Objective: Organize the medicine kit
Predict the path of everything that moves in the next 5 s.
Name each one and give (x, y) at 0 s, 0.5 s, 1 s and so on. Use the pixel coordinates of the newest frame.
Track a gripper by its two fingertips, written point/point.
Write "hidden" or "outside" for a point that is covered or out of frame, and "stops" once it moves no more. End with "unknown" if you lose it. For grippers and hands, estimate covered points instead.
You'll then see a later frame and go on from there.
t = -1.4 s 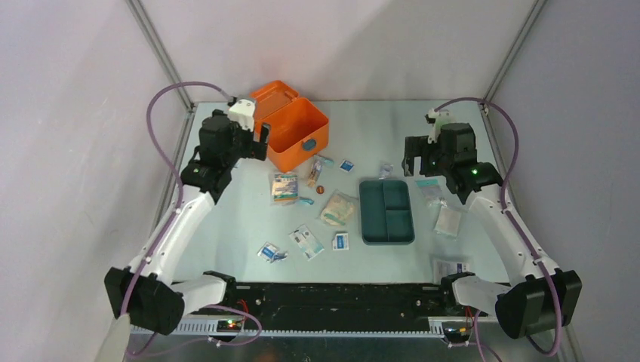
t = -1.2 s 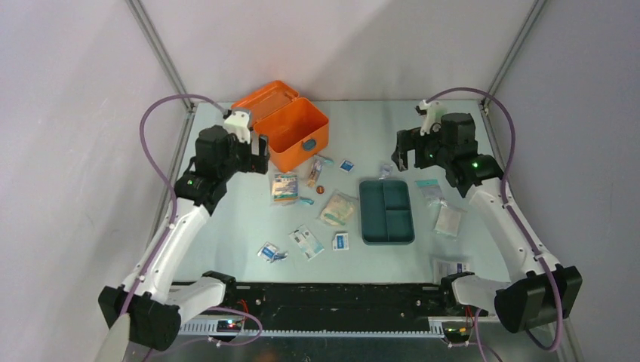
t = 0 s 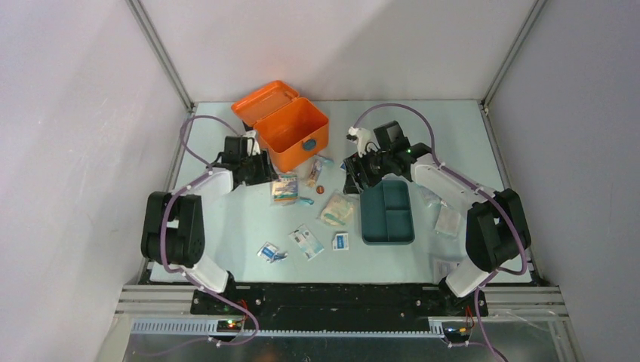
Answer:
colourful bandage packet: (284, 188) (278, 185) (272, 182) (276, 150) (282, 131) (286, 138) (287, 142) (287, 142) (287, 142) (287, 142) hidden
bag of beige gloves: (338, 209) (338, 209) (338, 209) (338, 209) (338, 209) (338, 209) (338, 209) hidden hidden hidden (353, 182)
robot's left gripper: (265, 179)/(277, 177) (275, 174)/(281, 172) (279, 184)/(279, 184) (284, 135)/(284, 135) (283, 101)/(283, 101) (281, 109)/(281, 109) (276, 128)/(287, 126) (274, 155)/(289, 155) (276, 158)/(289, 157) (271, 156)/(288, 157) (302, 147)/(311, 164)
robot's right gripper: (344, 191)/(357, 182) (345, 190)/(357, 180) (345, 190)/(358, 179) (355, 184)/(369, 173) (358, 183)/(372, 171) (358, 184)/(373, 173) (358, 191)/(372, 178) (342, 227)/(343, 210) (341, 227)/(341, 214) (342, 217)/(342, 217) (354, 173)/(354, 173)

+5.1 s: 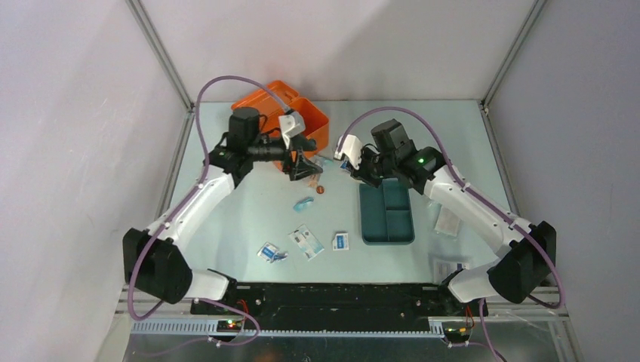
bag of beige gloves: (358, 177) (361, 181) (364, 185) (347, 168) hidden hidden hidden hidden hidden hidden (285, 145)
robot's left gripper: (317, 149)/(323, 169) (342, 161)/(344, 180) (357, 178)/(357, 184) (345, 167)/(345, 167) (296, 105)/(296, 105) (285, 130)/(285, 130) (285, 141)/(285, 141) (282, 139)/(282, 139) (280, 137)/(283, 142) (280, 129)/(285, 138) (284, 144)/(299, 156)
robot's right gripper: (355, 176)/(355, 176) (357, 169)/(357, 169) (358, 166)/(358, 166) (374, 166)/(381, 153) (384, 174)/(392, 161) (383, 174)/(391, 163) (383, 176)/(391, 164) stops

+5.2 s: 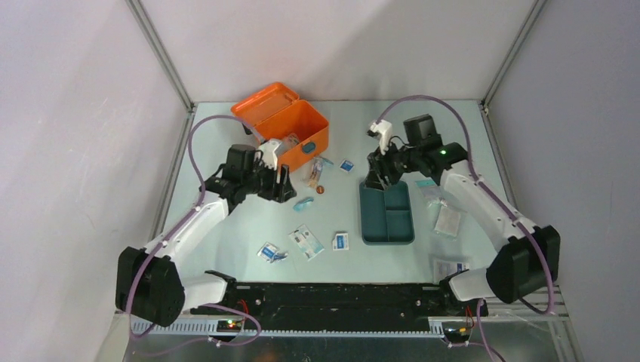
clear bag with teal header: (431, 192) (431, 192) (431, 192) (427, 181) (422, 167) (393, 175) (357, 193) (344, 170) (318, 118) (305, 108) (302, 119)
robot's left gripper: (280, 188)/(295, 192) (259, 179)/(274, 179) (268, 179)/(281, 179) (268, 178)/(281, 178) (280, 170)/(292, 173) (324, 153)/(327, 170) (347, 182)/(344, 193) (338, 185)/(338, 185) (306, 109)/(306, 109) (305, 116)/(305, 116) (304, 122)/(304, 122)
robot's right gripper: (364, 185)/(371, 176) (404, 165)/(416, 163) (425, 192)/(435, 189) (427, 197)/(435, 194) (431, 189)/(431, 189) (384, 177)/(384, 177) (357, 193)/(357, 193) (367, 193)/(371, 185) (386, 188)/(392, 179) stops

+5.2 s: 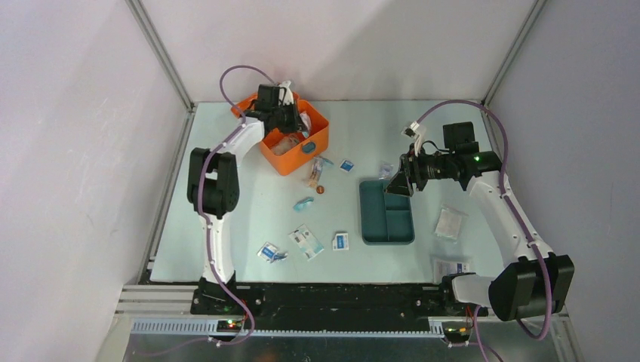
clear bag with teal header: (304, 124) (300, 133) (298, 136) (298, 136) (298, 136) hidden hidden hidden hidden hidden (298, 136)
small clear pouch: (385, 171) (385, 171) (385, 171) (385, 171) (385, 171) (384, 163) (382, 148) (377, 137) (366, 130) (356, 124) (316, 119)
robot's left gripper: (307, 129)/(307, 129) (299, 129)/(302, 128) (275, 119)/(286, 119) (289, 151)/(300, 155) (302, 163)/(312, 170) (305, 165)/(315, 172) (329, 151)/(340, 159) (361, 130)/(376, 142) (373, 137)/(379, 141) (372, 138)/(372, 138) (298, 120)/(298, 120)
robot's right gripper: (384, 190)/(390, 182) (383, 190)/(389, 182) (392, 182)/(402, 176) (393, 178)/(406, 176) (383, 167)/(394, 168) (385, 171)/(387, 171) (389, 139)/(391, 139) (383, 132)/(385, 134) (383, 129)/(385, 131) (393, 123)/(401, 132) (422, 138)/(430, 150)

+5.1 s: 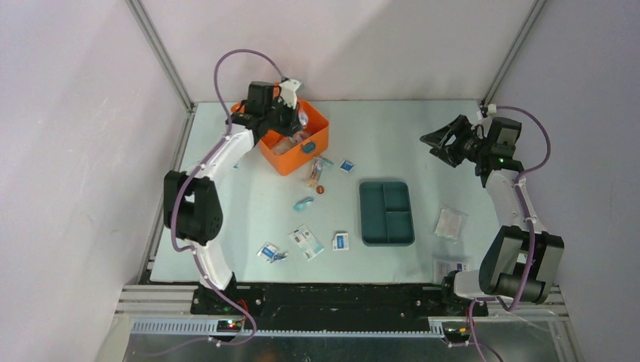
white gauze packet: (450, 223) (450, 223) (450, 223) (450, 223) (450, 223) hidden hidden hidden (385, 186) (380, 189) (371, 190)
robot's left gripper: (301, 128)/(301, 128) (299, 131)/(299, 131) (299, 128)/(299, 128) (294, 123)/(297, 126) (280, 126)/(289, 135) (286, 143)/(300, 154) (304, 160)/(315, 170) (305, 161)/(317, 171) (334, 151)/(342, 168) (365, 171)/(362, 193) (366, 192)/(366, 195)
robot's right gripper: (422, 138)/(431, 149) (424, 138)/(433, 149) (426, 138)/(434, 149) (427, 138)/(435, 149) (435, 145)/(445, 155) (447, 193)/(461, 196) (440, 241)/(451, 231) (451, 232)/(451, 232) (422, 191)/(422, 191) (383, 186)/(383, 186) (382, 192)/(382, 192)

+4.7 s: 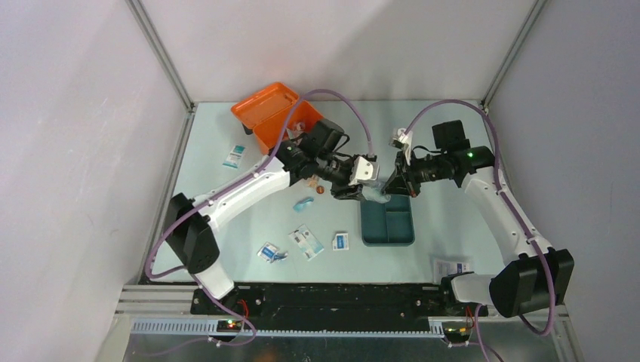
white gauze packet: (376, 192) (367, 189) (349, 170) (316, 124) (310, 124) hidden hidden (305, 134) hidden hidden (305, 134)
robot's left gripper: (367, 185)/(364, 199) (365, 194)/(365, 194) (328, 163)/(328, 163) (302, 110)/(302, 110) (305, 127)/(305, 127) (306, 138)/(306, 138) (296, 149)/(296, 149) (287, 132)/(295, 143) (299, 124)/(311, 135) (312, 180)/(322, 189) (317, 175)/(322, 179)
robot's right gripper: (382, 191)/(382, 191) (382, 193)/(382, 191) (394, 179)/(403, 170) (392, 182)/(402, 173) (392, 183)/(402, 174) (393, 182)/(403, 173) (391, 183)/(401, 174) (391, 184)/(402, 174) (390, 185)/(401, 176) stops

